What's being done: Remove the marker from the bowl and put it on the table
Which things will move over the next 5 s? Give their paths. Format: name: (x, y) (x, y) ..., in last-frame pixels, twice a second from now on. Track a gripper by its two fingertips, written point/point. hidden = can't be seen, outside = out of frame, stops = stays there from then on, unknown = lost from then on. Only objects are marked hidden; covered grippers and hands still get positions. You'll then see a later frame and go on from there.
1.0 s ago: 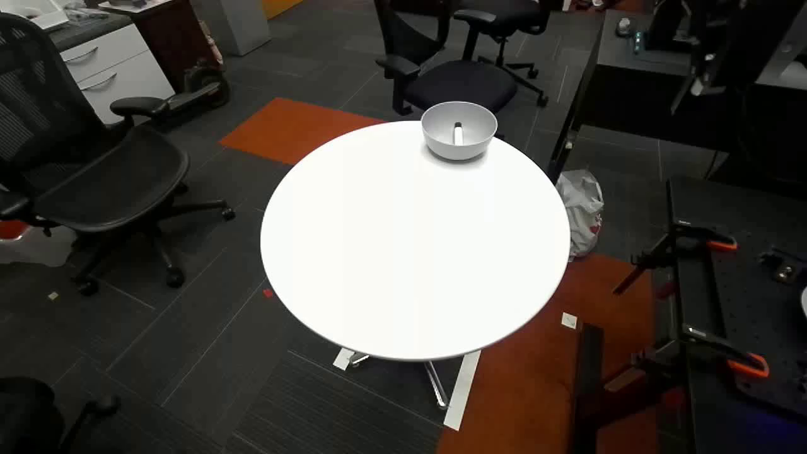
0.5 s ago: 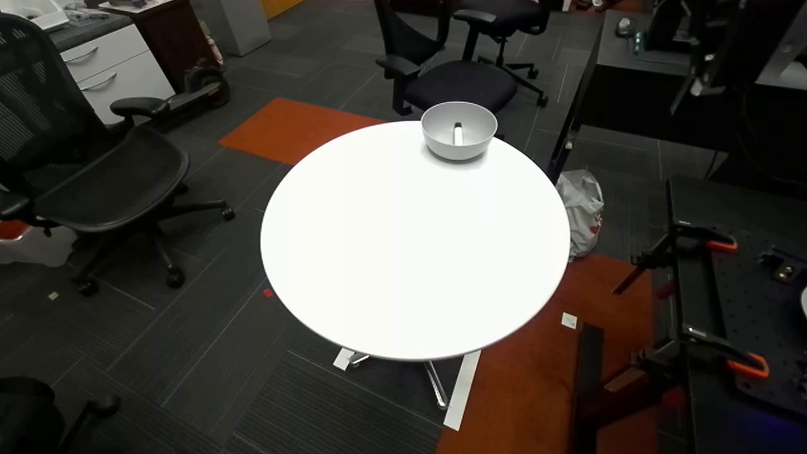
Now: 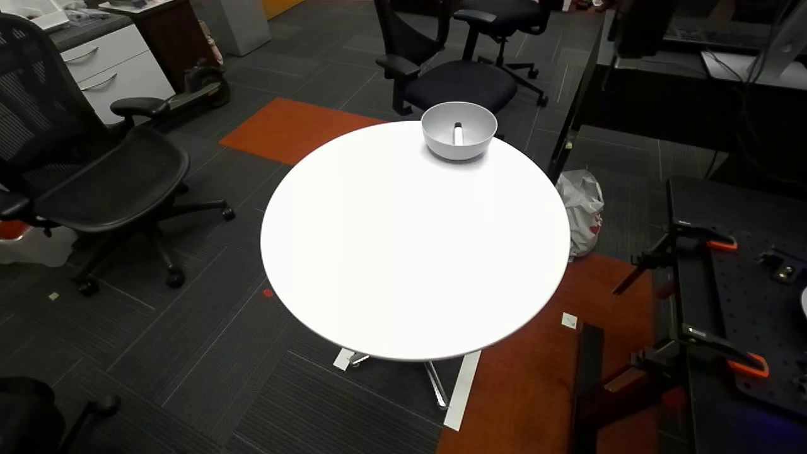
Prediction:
gripper: (615, 40)/(616, 86) (555, 41)/(524, 62) (508, 62)/(462, 70) (498, 80)/(450, 80) (498, 90)/(454, 84) (497, 89)/(452, 83) (495, 100)/(452, 95) (489, 116)/(450, 108) (483, 127)/(448, 118) (477, 134)/(446, 127) (466, 136)/(454, 133)

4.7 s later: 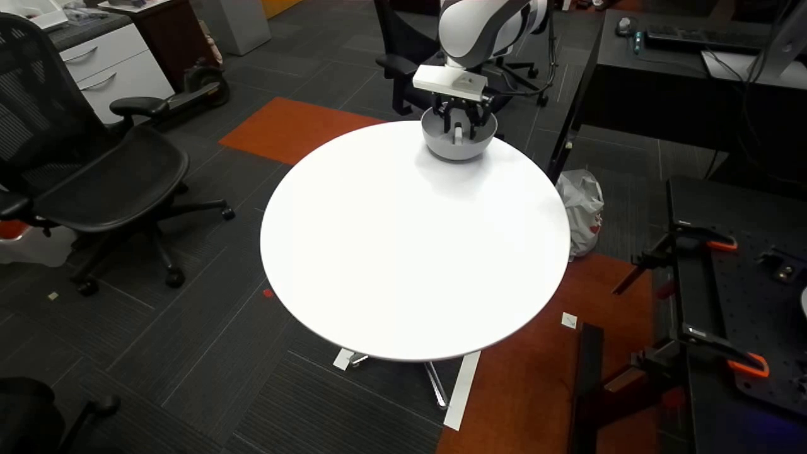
white marker with black cap: (458, 136) (456, 129) (454, 121) (459, 101) (460, 116) (462, 151) (459, 190) (461, 216) (456, 225) (458, 229) (468, 233)
gripper: (473, 136)/(448, 130) (464, 135)/(456, 133) (464, 121)/(456, 119) (469, 98)/(461, 95) (465, 109)/(456, 106) (466, 140)/(455, 140) (457, 174)/(447, 175) (459, 204)/(449, 206) (451, 208)/(441, 211) (452, 208)/(431, 213) (462, 201)/(419, 213)

